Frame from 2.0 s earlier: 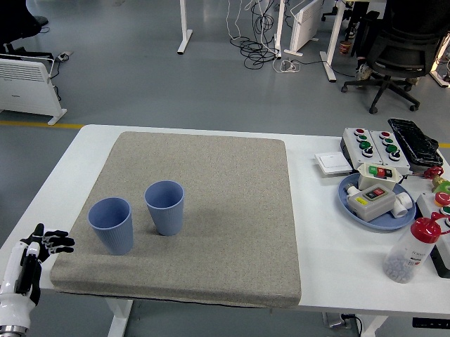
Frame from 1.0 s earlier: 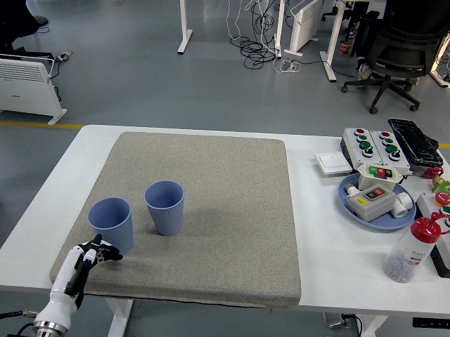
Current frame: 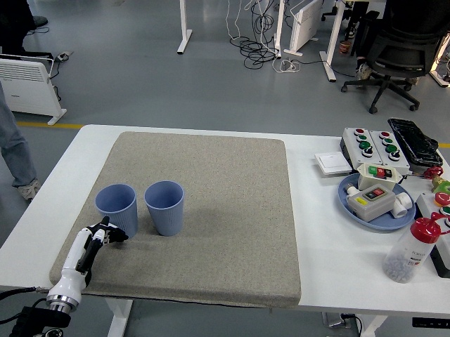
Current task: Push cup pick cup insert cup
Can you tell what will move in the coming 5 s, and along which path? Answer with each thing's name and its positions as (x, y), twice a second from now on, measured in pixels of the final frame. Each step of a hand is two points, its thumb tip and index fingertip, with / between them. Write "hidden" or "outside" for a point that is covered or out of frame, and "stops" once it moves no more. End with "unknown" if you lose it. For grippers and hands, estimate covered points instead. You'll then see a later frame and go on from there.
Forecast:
blue ribbed cup: (117, 211) (124, 198) (128, 189) (129, 183) (129, 180) (129, 176) stops
white and black robot hand: (106, 218)/(124, 233) (114, 201)/(132, 216) (117, 188)/(134, 201) (116, 181)/(134, 194) (116, 177)/(133, 190) (115, 175)/(132, 187) (102, 161)/(119, 174) (78, 126)/(95, 139) (172, 156)/(158, 124) (178, 211)/(179, 168) (178, 218)/(180, 176)

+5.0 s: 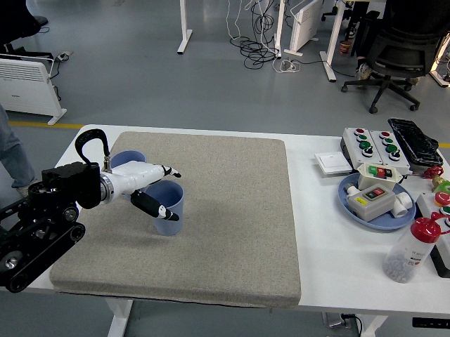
blue ribbed cup: (165, 207) (165, 207) (165, 207) (162, 199) (137, 143) (121, 132) (125, 144) (126, 154) (127, 165) (128, 169) (128, 169)
white and black robot hand: (178, 218)/(180, 176) (173, 222)/(177, 181) (168, 220)/(176, 182) (166, 213)/(176, 174) (142, 157)/(150, 115) (127, 144)/(130, 104) (130, 154)/(132, 117) (132, 156)/(131, 117) (140, 124)/(123, 80) (91, 92)/(93, 74) (40, 134)/(65, 132)

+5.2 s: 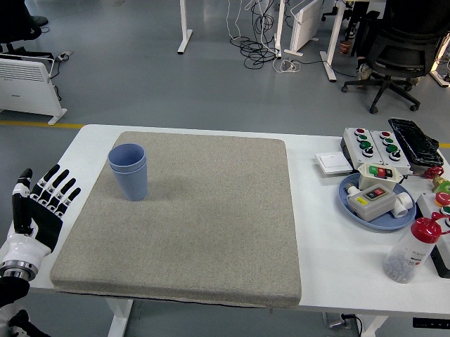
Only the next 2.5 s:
white and black robot hand: (29, 171)/(58, 166) (30, 187)/(58, 183) (25, 187)/(53, 182) (19, 189)/(47, 184) (14, 187)/(42, 182) (8, 185)/(37, 180)

